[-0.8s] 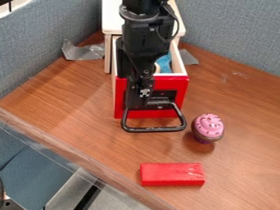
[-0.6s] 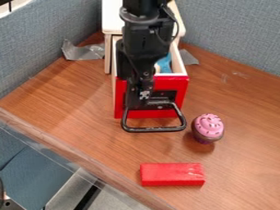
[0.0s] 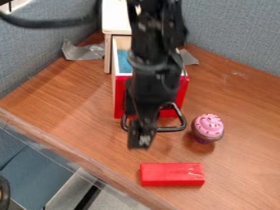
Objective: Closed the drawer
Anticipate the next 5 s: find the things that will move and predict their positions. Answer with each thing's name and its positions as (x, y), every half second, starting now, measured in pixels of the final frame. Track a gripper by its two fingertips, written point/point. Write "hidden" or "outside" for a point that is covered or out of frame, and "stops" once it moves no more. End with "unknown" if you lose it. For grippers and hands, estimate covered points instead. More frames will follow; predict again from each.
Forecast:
red-fronted wooden drawer: (150, 80) (150, 80) (150, 80) (150, 79) (149, 72) (148, 66) (146, 61) (145, 58) (144, 55) (143, 50) (142, 46)
red rectangular block: (172, 174) (172, 174) (172, 172) (172, 170) (176, 163) (178, 158) stops
black robot gripper: (137, 147)/(133, 114) (150, 178)/(146, 142) (154, 180)/(149, 145) (157, 181)/(152, 148) (157, 166)/(151, 136) (154, 154)/(148, 125) (149, 146)/(143, 118) (145, 143)/(138, 115) (142, 137)/(135, 111) (140, 130)/(132, 106) (139, 121)/(129, 99)

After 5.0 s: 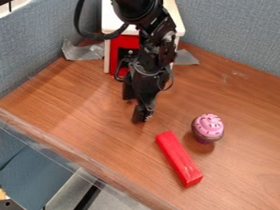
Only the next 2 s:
black robot gripper: (139, 121)/(129, 99) (139, 119)/(130, 97) (138, 127)/(129, 102) (131, 127)/(122, 102) (120, 114)/(110, 89)

